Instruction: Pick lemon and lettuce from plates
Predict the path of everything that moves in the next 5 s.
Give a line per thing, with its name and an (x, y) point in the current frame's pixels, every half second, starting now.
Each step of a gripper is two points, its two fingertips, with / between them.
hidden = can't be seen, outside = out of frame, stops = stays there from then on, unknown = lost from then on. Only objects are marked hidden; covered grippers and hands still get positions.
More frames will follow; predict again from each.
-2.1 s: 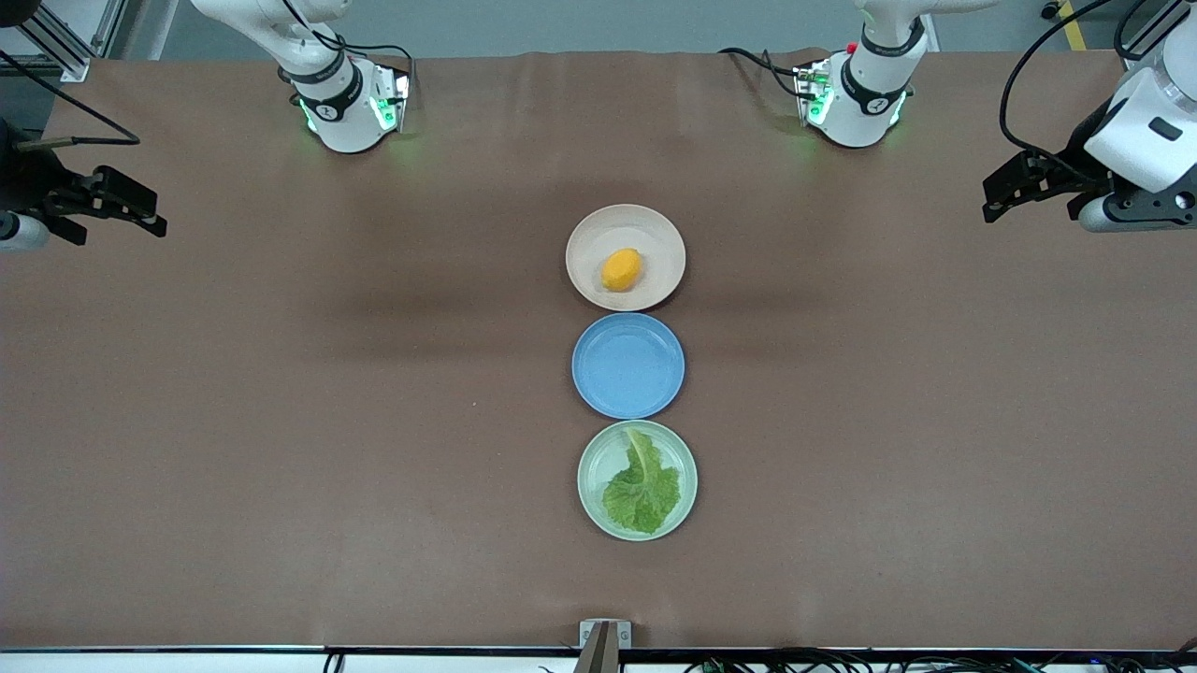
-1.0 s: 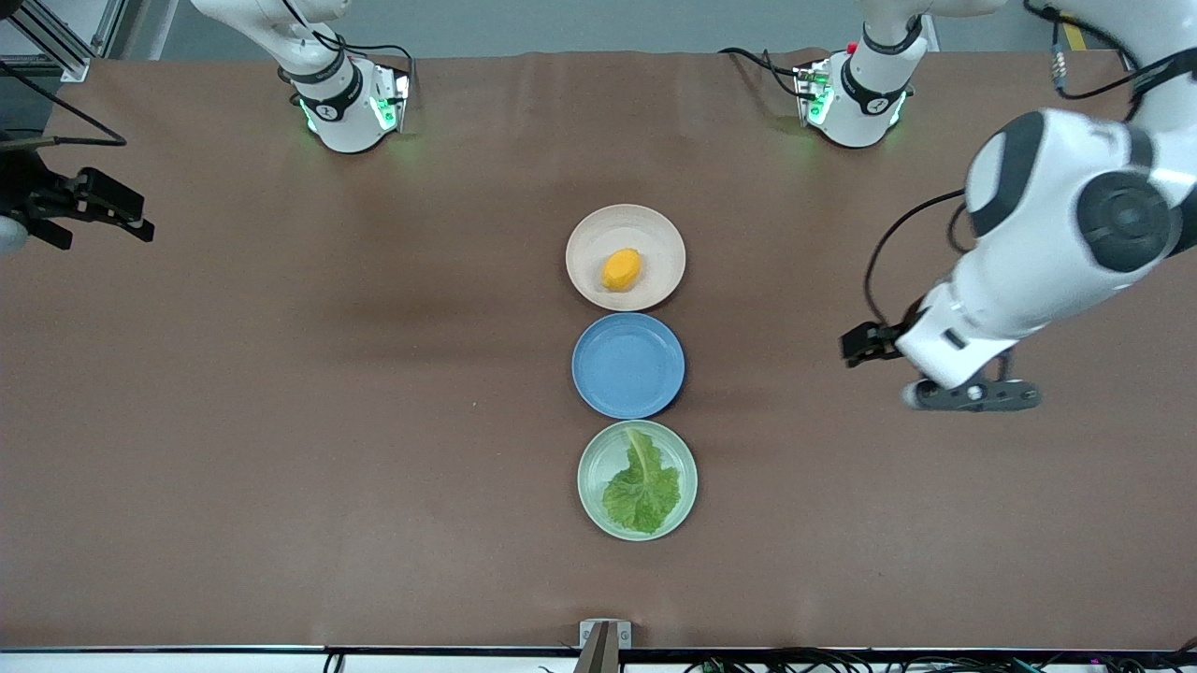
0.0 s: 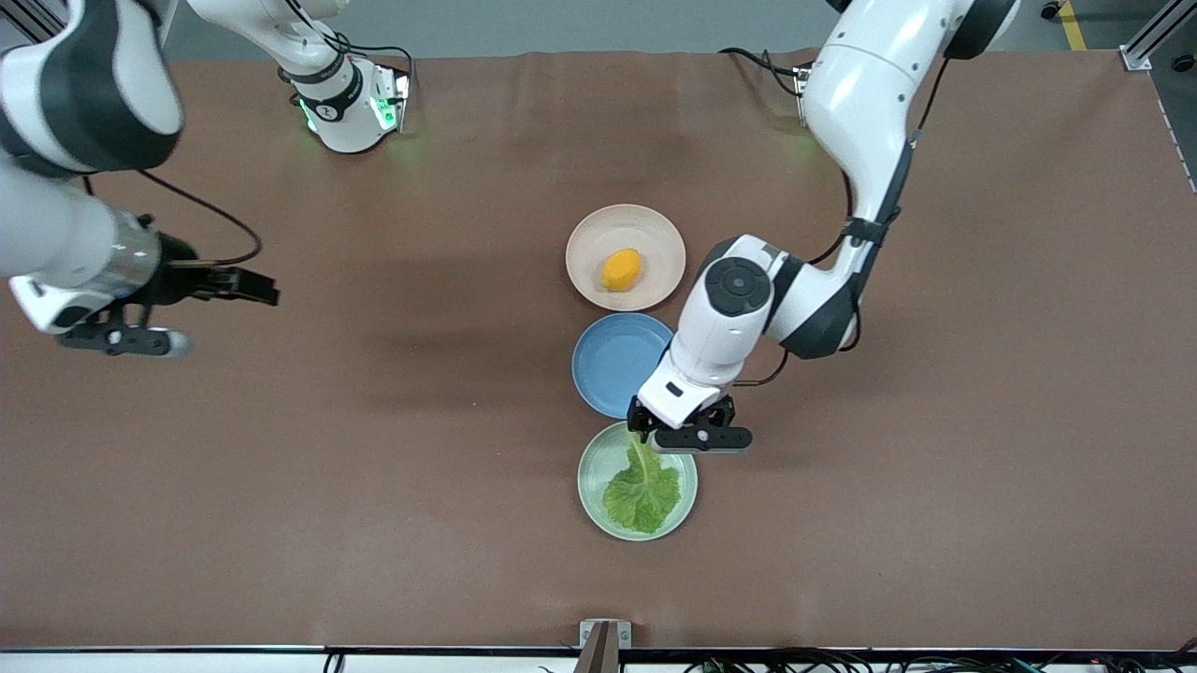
yellow lemon: (623, 269) (623, 269) (623, 269) (623, 269) (623, 269) (623, 269) (623, 269) (612, 276) (569, 301) (469, 354) (383, 390)
green lettuce leaf: (641, 484) (641, 484) (641, 484) (641, 484) (641, 484) (641, 484) (637, 487) (660, 497) (728, 502) (833, 480) (876, 466)
robot's left gripper: (643, 438)/(692, 439) (632, 456)/(673, 455) (634, 456)/(669, 455) (624, 452)/(658, 452) (625, 452)/(658, 452) (630, 453)/(652, 453) (636, 452)/(639, 452) (638, 452)/(640, 452) (735, 463)/(737, 463) (845, 439)/(848, 438) (882, 430)/(886, 430)
robot's right gripper: (212, 293)/(274, 298) (383, 242)/(441, 257) (528, 206)/(575, 228) (597, 222)/(637, 246) (611, 239)/(651, 261) (607, 251)/(647, 272) (605, 262)/(636, 280) (605, 270)/(631, 285) (562, 299)/(593, 310) (452, 355)/(486, 360) (356, 396)/(391, 396)

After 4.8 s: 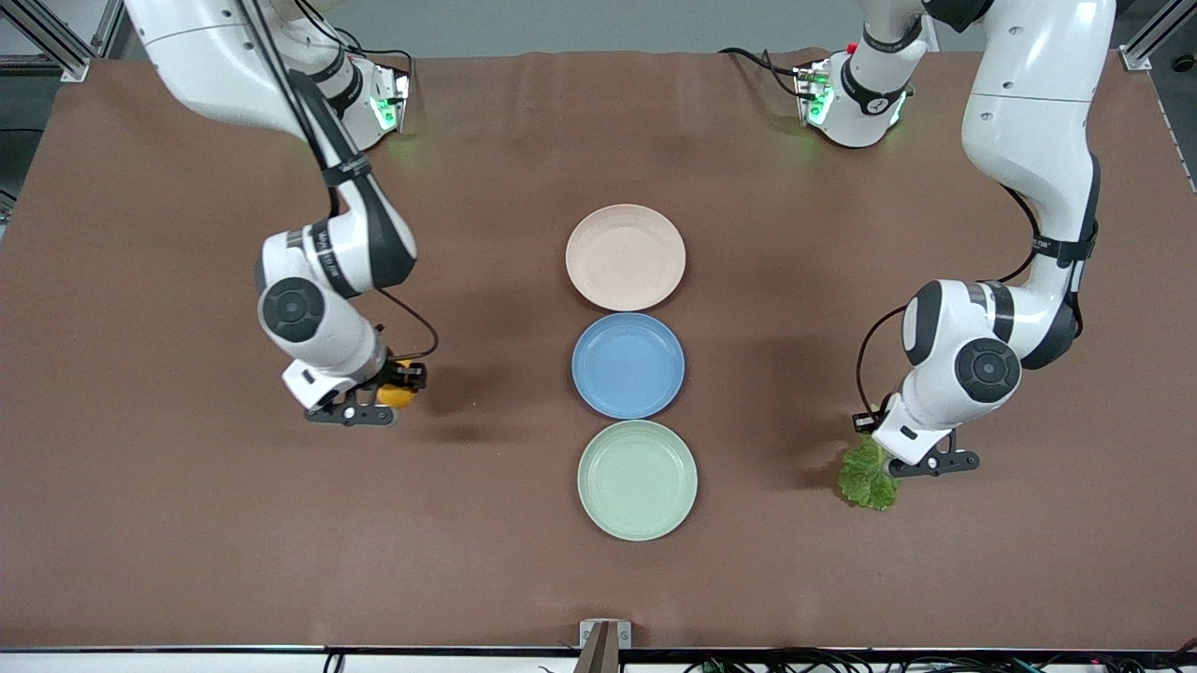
yellow lemon: (395, 385) (355, 403) (336, 415) stops
green lettuce leaf: (870, 467) (891, 463) (902, 459) stops
robot's left gripper: (874, 431)/(877, 431) (900, 427)/(904, 426) (894, 442)/(926, 437) (968, 418)/(1037, 414) (1026, 324)/(1108, 318) (1021, 245)/(1100, 242) (1023, 225)/(1102, 222) (1029, 236)/(1109, 233) (1025, 212)/(1106, 211) (1027, 219)/(1109, 217) (1017, 219)/(1099, 217)
robot's right gripper: (380, 385)/(415, 386) (334, 409)/(367, 407) (319, 419)/(351, 415) (314, 429)/(348, 424) (287, 422)/(340, 415) (214, 382)/(276, 380) (144, 359)/(210, 361) (129, 349)/(198, 348) (107, 290)/(178, 290) (104, 254)/(176, 253) (87, 242)/(161, 241)

